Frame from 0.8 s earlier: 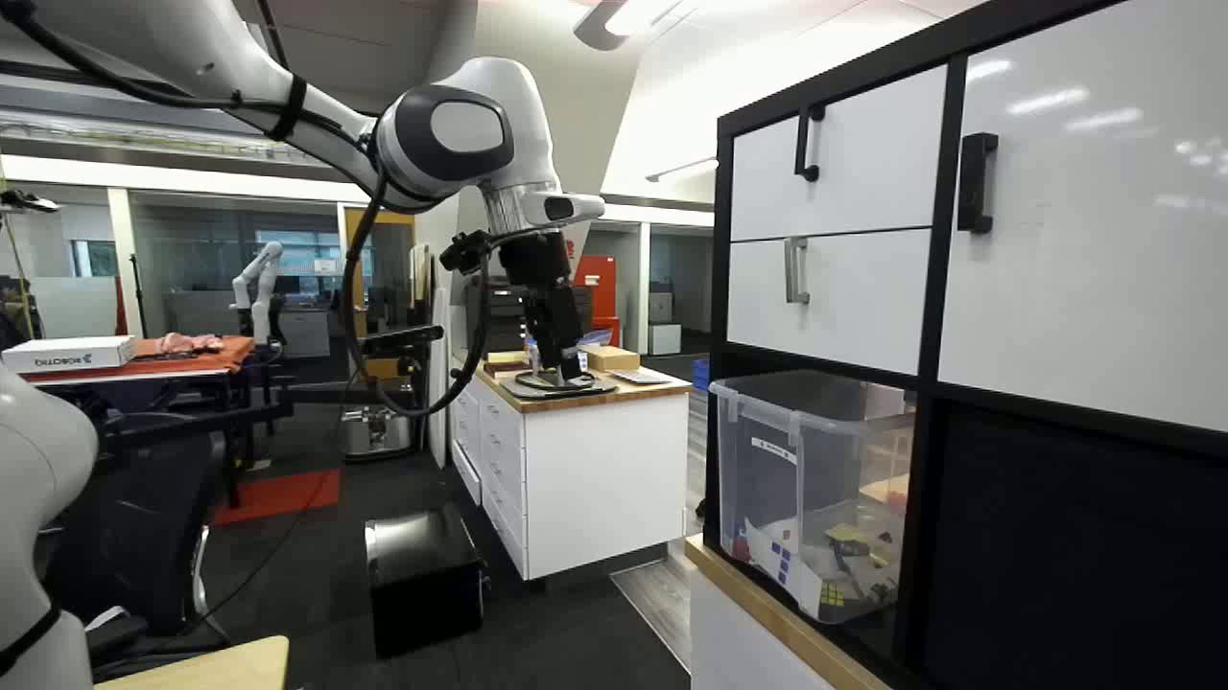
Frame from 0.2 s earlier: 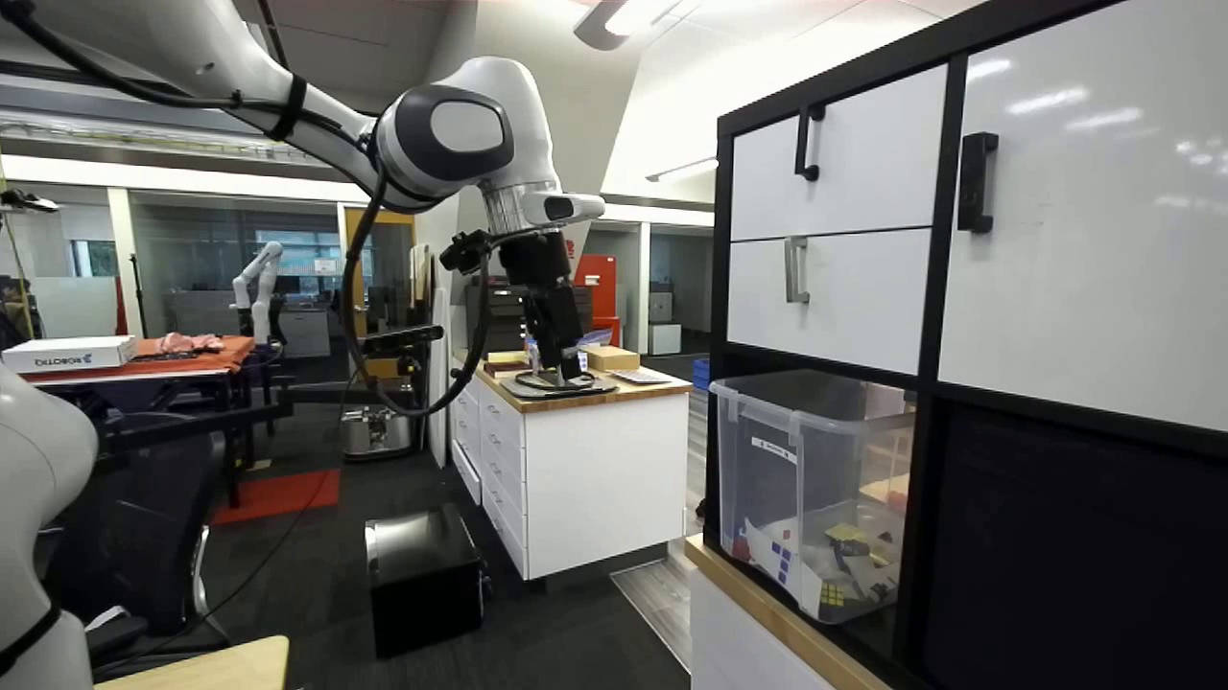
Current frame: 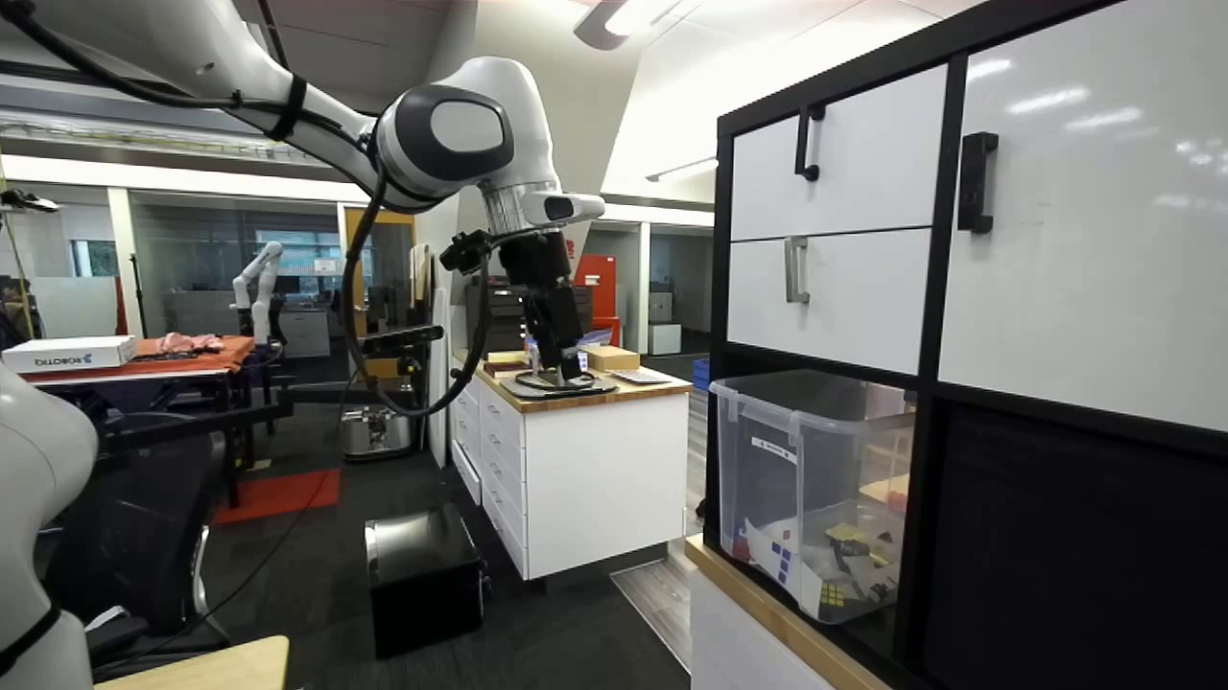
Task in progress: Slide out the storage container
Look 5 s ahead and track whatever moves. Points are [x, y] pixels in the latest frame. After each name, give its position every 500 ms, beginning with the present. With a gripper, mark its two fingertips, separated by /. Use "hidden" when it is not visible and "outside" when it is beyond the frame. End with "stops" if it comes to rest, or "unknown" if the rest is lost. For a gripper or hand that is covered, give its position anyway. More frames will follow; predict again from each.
gripper: [575, 377]/[554, 367] [588, 388]/[560, 378] [642, 394]/[598, 388] [709, 385]/[652, 386] [752, 370]/[688, 378] [752, 369]/[689, 377] [742, 377]/[681, 388] [754, 375]/[695, 394] [769, 385]/[710, 406] [785, 395]/[725, 417] [803, 396]/[744, 419]

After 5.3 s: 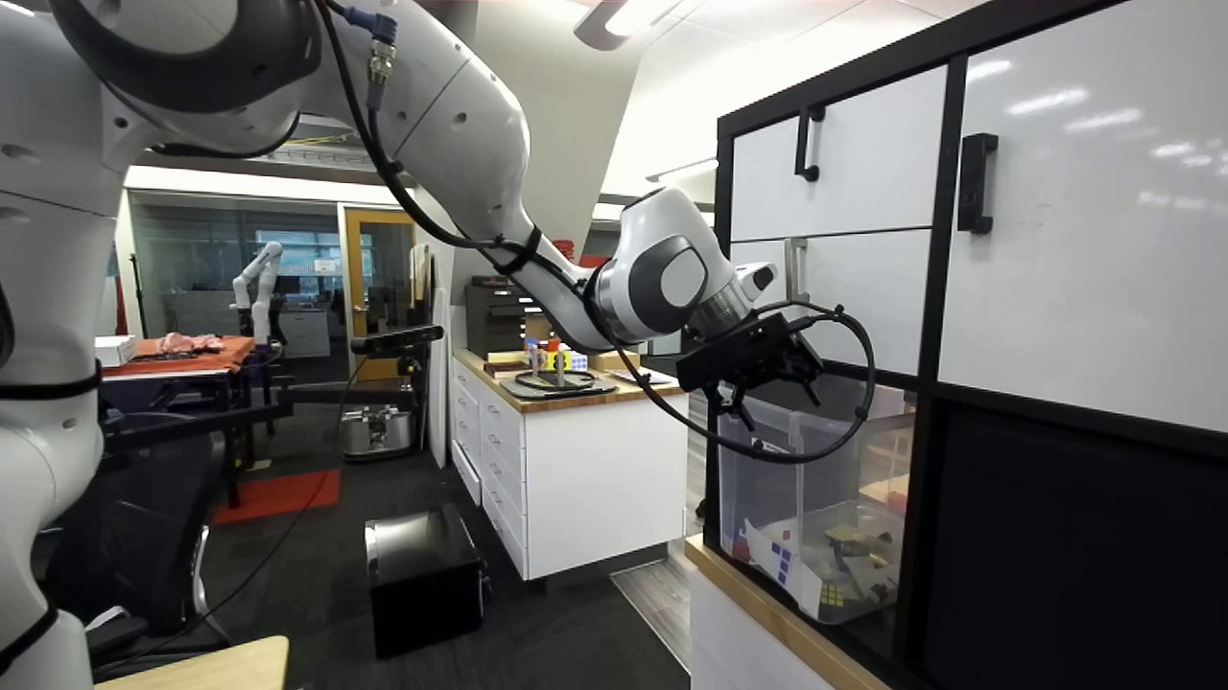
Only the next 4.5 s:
clear plastic storage container: [812, 493] [812, 492] [817, 491] [813, 494] [805, 499] [797, 505] stops
gripper: [814, 402]/[755, 425] [821, 410]/[767, 431] [809, 420]/[782, 432] [799, 418]/[778, 429] [776, 425]/[755, 436] [749, 431]/[728, 442] [738, 415]/[710, 431] [737, 401]/[678, 429] [725, 407]/[655, 423] [707, 403]/[639, 408]

